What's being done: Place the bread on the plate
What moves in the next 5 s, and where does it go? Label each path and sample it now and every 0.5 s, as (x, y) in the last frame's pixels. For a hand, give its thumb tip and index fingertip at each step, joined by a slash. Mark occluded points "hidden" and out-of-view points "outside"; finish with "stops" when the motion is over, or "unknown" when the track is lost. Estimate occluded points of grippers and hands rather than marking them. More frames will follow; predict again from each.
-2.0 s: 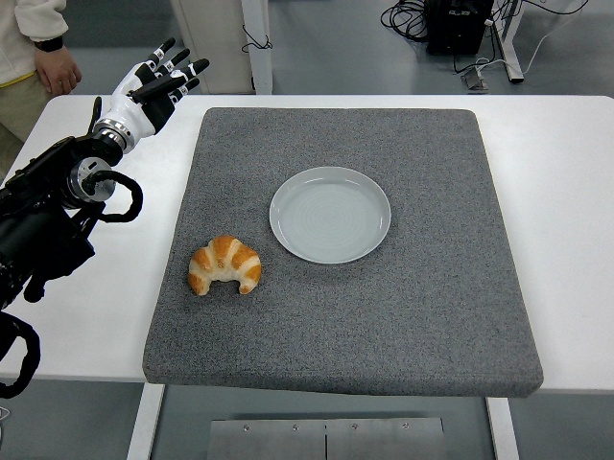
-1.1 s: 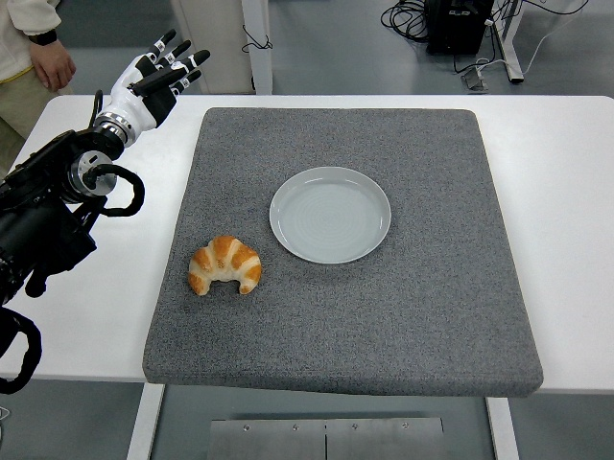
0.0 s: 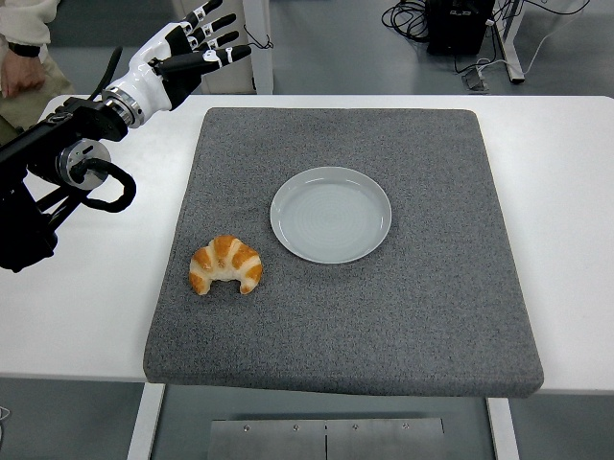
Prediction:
croissant: (224, 264) (224, 264) (224, 264) (224, 264) (224, 264) (224, 264) (224, 264) (225, 264) (226, 263) (227, 261) (228, 252)
black and white robot hand: (250, 50)/(222, 1) (250, 79)/(225, 16) (255, 162)/(250, 77) (253, 205)/(265, 113) (249, 264)/(277, 178) (225, 280)/(260, 196) (221, 291)/(257, 210) (229, 283)/(263, 201) (233, 285)/(266, 204) (237, 283)/(264, 230) (238, 270)/(262, 238)
human hand: (4, 92)/(11, 98) (39, 101)/(48, 106) (48, 96)/(57, 102) (43, 99)/(52, 105) (37, 103)/(46, 110) (38, 105)/(48, 113) (38, 102)/(48, 109) (51, 92)/(62, 98) (58, 90)/(68, 94) (49, 92)/(58, 97) (51, 94)/(62, 99)

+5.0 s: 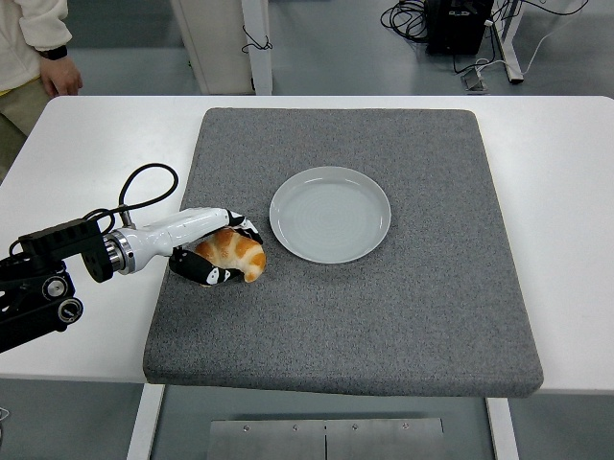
croissant: (229, 255) (209, 179) (191, 110) (218, 68) (305, 87) (364, 137) (355, 174) (348, 202) (341, 212) (336, 216) (334, 212)
black and white robot hand: (239, 273)/(263, 241) (220, 200)/(245, 168) (204, 132)/(231, 98) (231, 91)/(260, 57) (314, 108)/(345, 77) (370, 156)/(400, 131) (361, 190)/(389, 167) (354, 217)/(381, 195) (347, 227)/(373, 205) (344, 231)/(368, 209) (337, 236)/(381, 175)

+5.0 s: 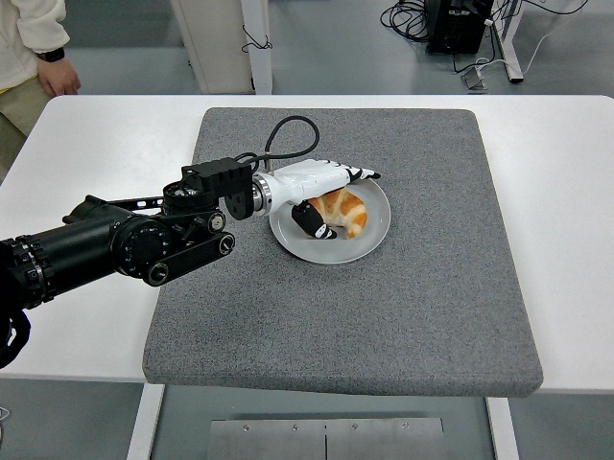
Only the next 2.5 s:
black and white robot hand: (337, 236)/(381, 175) (343, 179)/(384, 99) (338, 109)/(347, 30) (312, 53)/(290, 1) (273, 16)/(239, 0) (239, 9)/(207, 0)

